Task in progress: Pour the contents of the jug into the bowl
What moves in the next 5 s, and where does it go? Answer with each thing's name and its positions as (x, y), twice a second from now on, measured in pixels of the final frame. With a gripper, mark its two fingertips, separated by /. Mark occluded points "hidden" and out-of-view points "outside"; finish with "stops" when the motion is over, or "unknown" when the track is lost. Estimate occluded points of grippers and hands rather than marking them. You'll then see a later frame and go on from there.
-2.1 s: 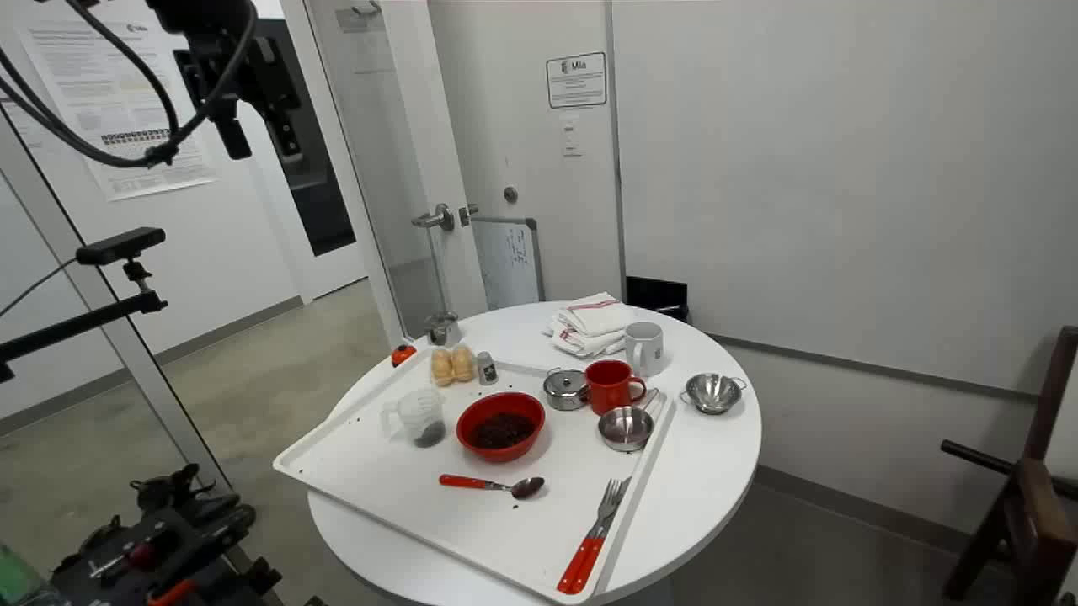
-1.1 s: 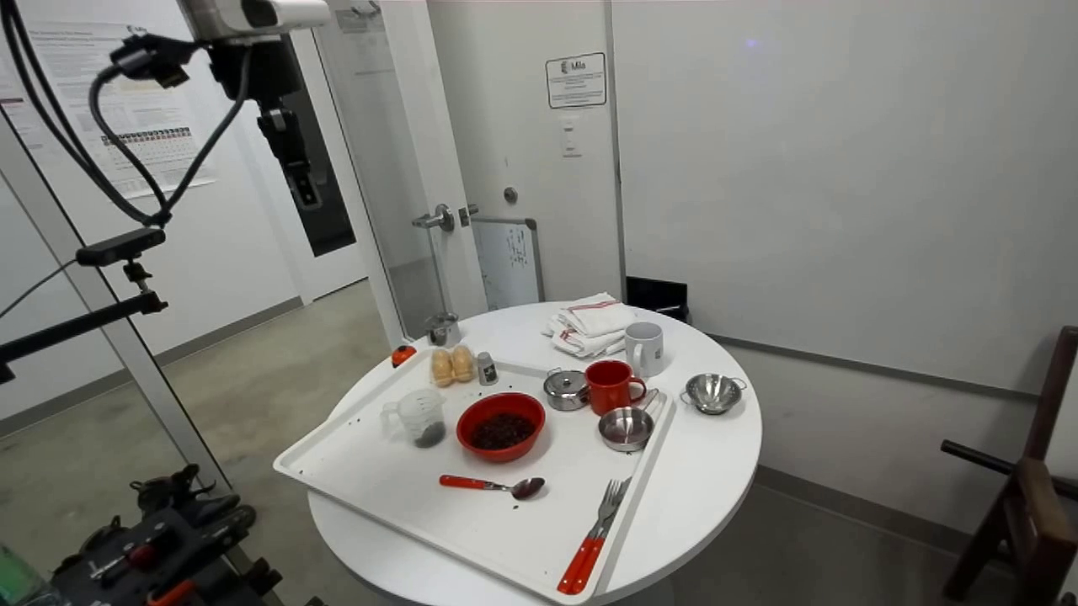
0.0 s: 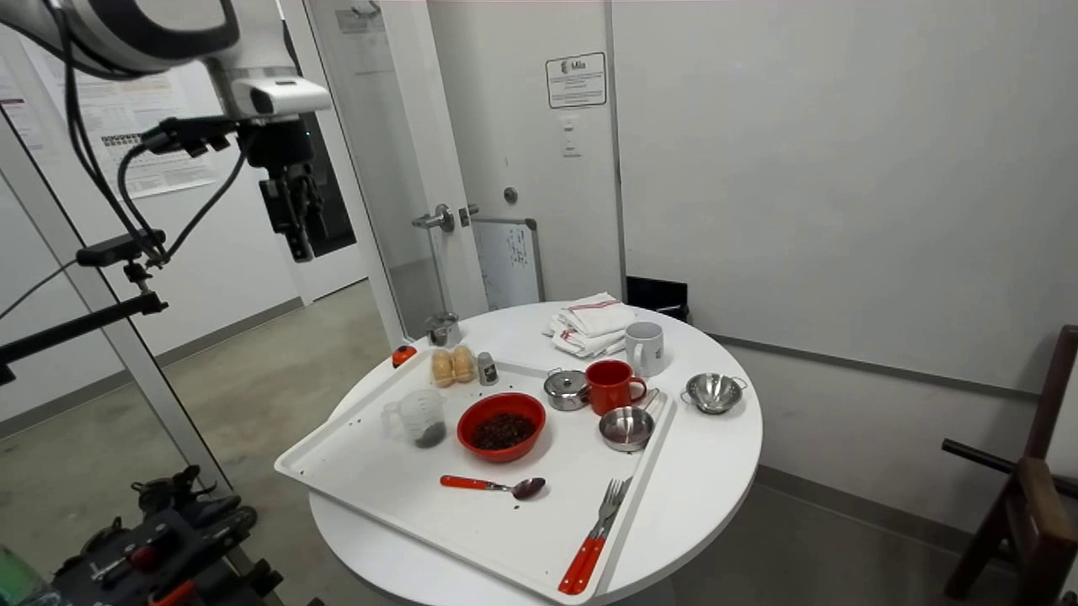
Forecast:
gripper: (310, 260)/(325, 241) (330, 309)/(344, 298) (354, 336)/(371, 323) (379, 338)/(398, 320) (367, 369)/(386, 355) (380, 383)/(403, 366) (377, 399)/(401, 382) (378, 402)/(397, 386) (384, 412)/(399, 396) (389, 416)/(400, 403) (396, 415)/(399, 410)

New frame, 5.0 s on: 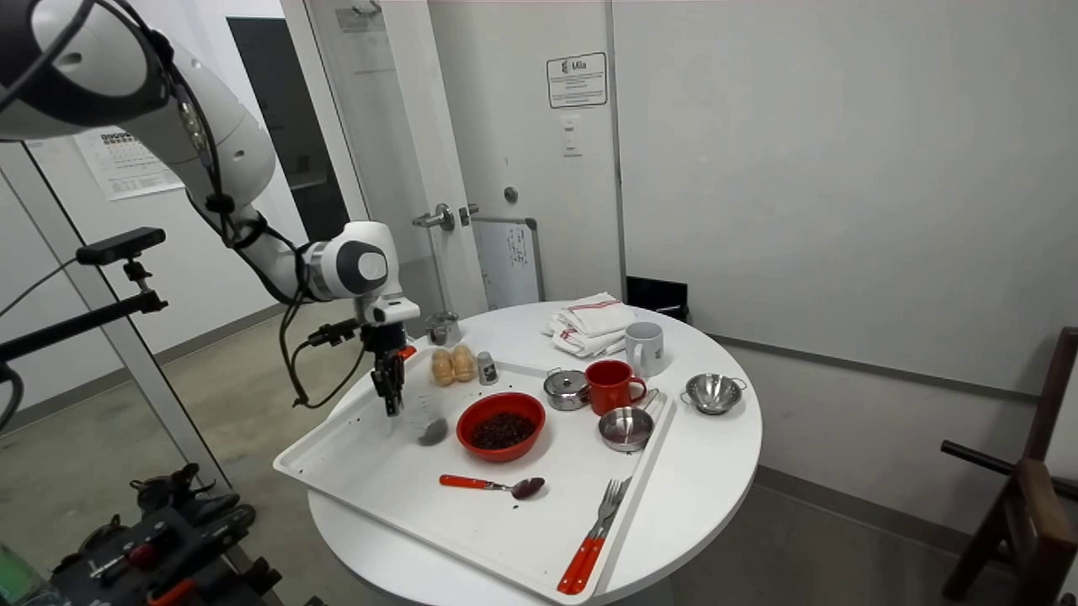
clear plastic jug: (421, 416) (432, 395) (437, 353) (441, 326) (433, 332) (415, 350) (406, 352) (404, 342) (415, 329) (412, 325) (401, 319)
gripper: (396, 415)/(399, 410) (408, 395)/(412, 390) (411, 346)/(417, 344) (419, 312)/(425, 310) (410, 317)/(416, 314) (397, 335)/(400, 332) (394, 338)/(397, 334) (386, 324)/(389, 321) (406, 308)/(409, 305) (405, 308)/(408, 304) (396, 298)/(398, 293)

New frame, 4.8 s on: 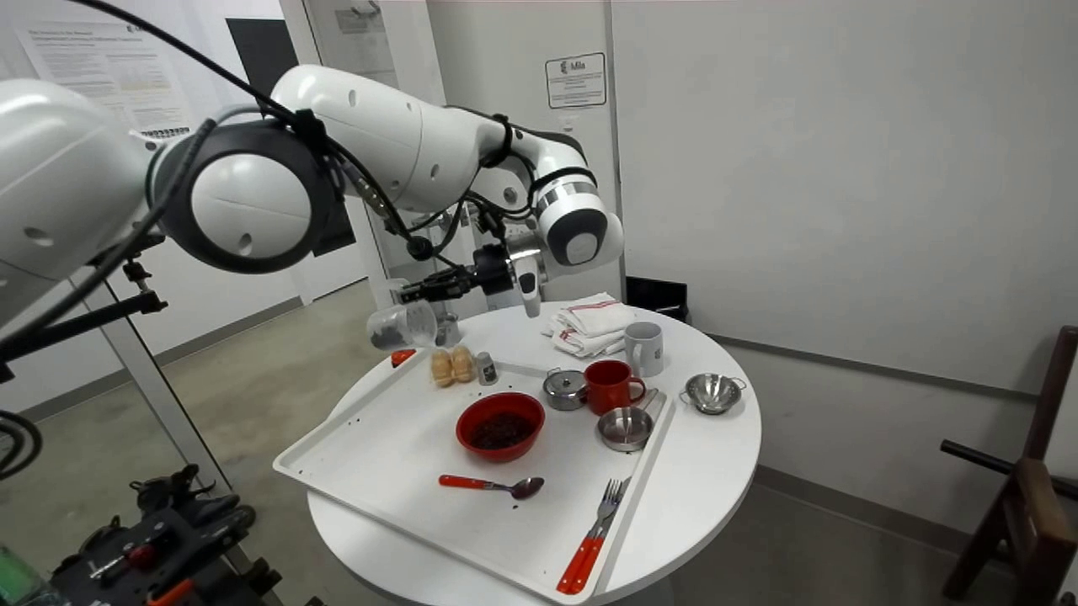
clear plastic jug: (403, 323) (398, 313) (398, 304) (402, 299) (406, 295) hidden hidden hidden hidden hidden (410, 312)
gripper: (398, 303)/(401, 299) (396, 288)/(398, 283) (398, 287)/(401, 282) (409, 281)/(412, 276) (412, 273)/(416, 267) (416, 262)/(421, 256) (421, 254)/(426, 248) (423, 248)/(428, 242) (425, 244)/(430, 239) (423, 265)/(428, 261) (408, 291)/(412, 288)

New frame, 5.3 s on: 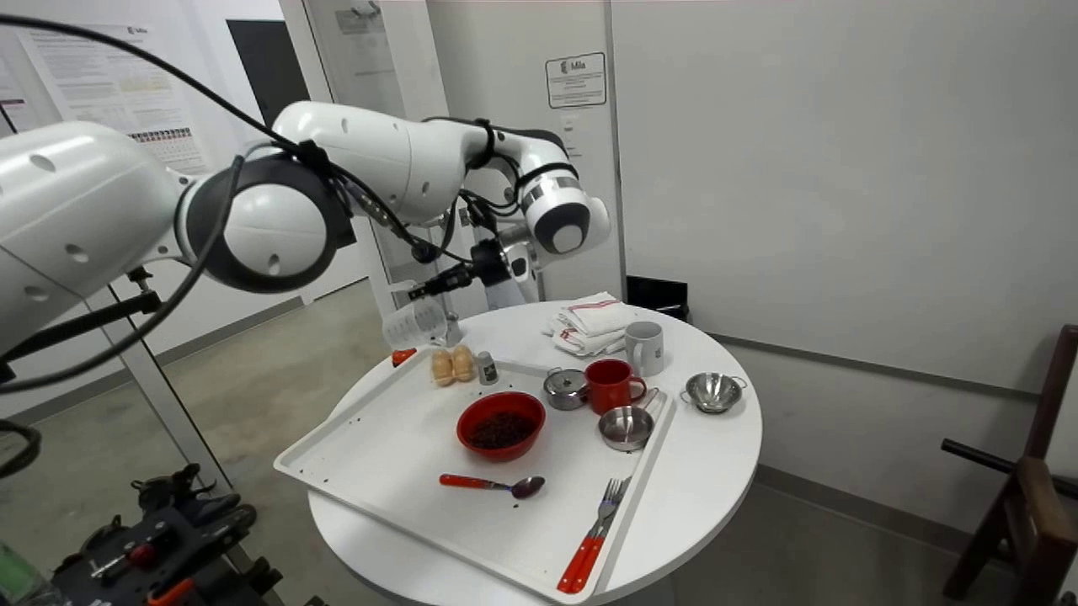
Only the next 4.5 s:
clear plastic jug: (414, 322) (437, 334) (468, 350) (446, 377) (424, 404) (419, 409) (417, 411) (417, 417) stops
gripper: (406, 301)/(410, 299) (419, 321)/(423, 319) (446, 341)/(450, 336) (445, 374)/(451, 369) (401, 395)/(407, 391) (390, 398)/(397, 394) (383, 401)/(390, 396) (391, 405)/(398, 400) (391, 415)/(403, 406) (378, 410)/(401, 394)

